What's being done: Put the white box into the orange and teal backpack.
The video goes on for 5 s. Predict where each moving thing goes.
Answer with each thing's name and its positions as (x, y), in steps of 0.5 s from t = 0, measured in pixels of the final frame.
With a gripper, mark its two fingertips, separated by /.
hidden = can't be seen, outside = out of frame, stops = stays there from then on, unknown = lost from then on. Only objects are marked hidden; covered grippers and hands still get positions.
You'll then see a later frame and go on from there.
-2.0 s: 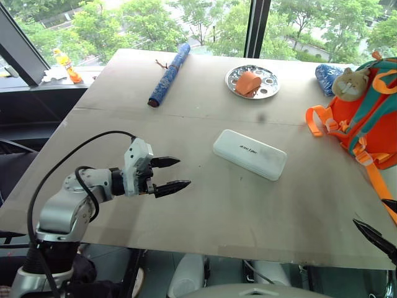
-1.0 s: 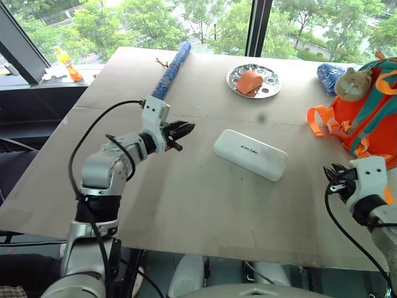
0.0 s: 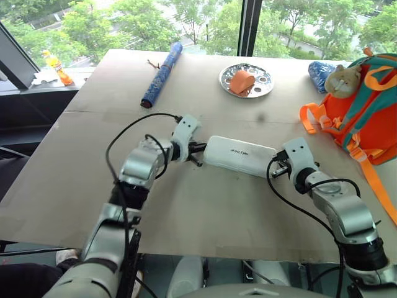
white plastic box: (240, 156) (229, 161) (229, 161) (227, 161) (226, 161) (215, 158) (216, 157) (218, 135) (221, 128) (214, 123) (209, 109)
orange and teal backpack: (370, 113) (370, 113) (370, 113) (370, 113) (370, 113) (370, 113) (370, 113) (370, 113) (369, 110) (362, 110) (338, 121)
beige plush zipper charm: (344, 82) (344, 82) (344, 82) (344, 82) (344, 82) (344, 82) (344, 82) (350, 84) (350, 79) (339, 81) (298, 101)
left gripper: (207, 145)/(210, 147) (193, 156)/(195, 158) (170, 151)/(173, 152) (181, 157)/(185, 158) (192, 163)/(197, 163) (202, 163)/(208, 161) (203, 158)/(208, 156) (204, 139)/(209, 135) (207, 133)/(212, 128) (202, 128)/(207, 124) (197, 115)/(201, 111)
right gripper: (273, 156)/(276, 155) (262, 159)/(265, 156) (267, 163)/(269, 162) (264, 162)/(266, 160) (261, 161)/(262, 159) (251, 155)/(252, 153) (253, 159)/(255, 156) (332, 138)/(366, 128) (348, 107)/(353, 104) (345, 101)/(350, 98) (315, 107)/(320, 104)

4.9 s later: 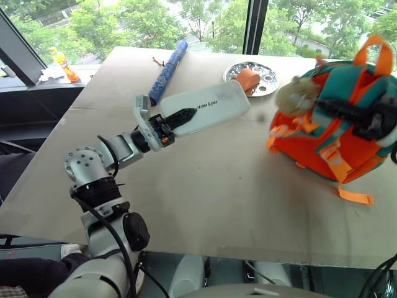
white plastic box: (205, 108) (225, 112) (244, 117) (264, 122) (275, 121) (286, 121) (280, 140) hidden hidden hidden hidden
orange and teal backpack: (338, 119) (339, 129) (340, 140) (341, 148) (342, 152) (342, 156) (324, 150) (326, 152) (288, 144) (287, 136) (285, 133)
beige plush zipper charm: (297, 97) (302, 117) (306, 137) (309, 153) (306, 151) (303, 150) (255, 159) (259, 156) (213, 135) (221, 129) (223, 127)
left gripper: (194, 114)/(198, 109) (210, 118)/(214, 116) (226, 121)/(230, 123) (242, 125)/(247, 129) (256, 126)/(261, 130) (270, 127)/(276, 132) (262, 147)/(264, 153) (288, 148)/(290, 155) (258, 122)/(261, 132) (227, 115)/(230, 125) (210, 110)/(213, 112)
right gripper: (314, 102)/(318, 99) (321, 126)/(325, 124) (327, 151)/(331, 148) (330, 170)/(334, 168) (326, 165)/(330, 163) (321, 161)/(326, 158) (276, 172)/(280, 169) (273, 175)/(277, 173) (280, 163)/(283, 163) (272, 152)/(276, 152) (266, 148)/(270, 149)

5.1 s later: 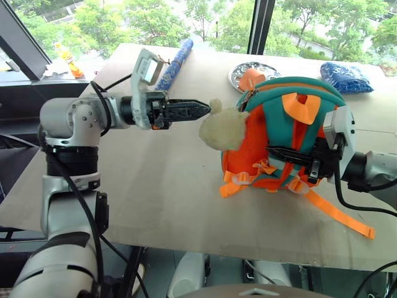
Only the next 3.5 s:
orange and teal backpack: (285, 133) (284, 133) (283, 130) (273, 120) (272, 120) (312, 102) (311, 113) (310, 117)
beige plush zipper charm: (223, 127) (239, 132) (241, 120) (210, 141) (215, 181) (237, 147) (238, 133) (238, 128)
left gripper: (208, 109)/(212, 109) (223, 120)/(229, 131) (233, 129)/(238, 132) (207, 151)/(210, 151) (210, 188)/(213, 190) (234, 154)/(238, 155) (202, 151)/(212, 163) (184, 153)/(196, 172)
right gripper: (265, 148)/(269, 150) (264, 146)/(268, 148) (267, 142)/(270, 141) (287, 106)/(290, 104) (288, 104)/(292, 102) (345, 79)/(349, 76) (333, 153)/(353, 136) (344, 193)/(371, 169)

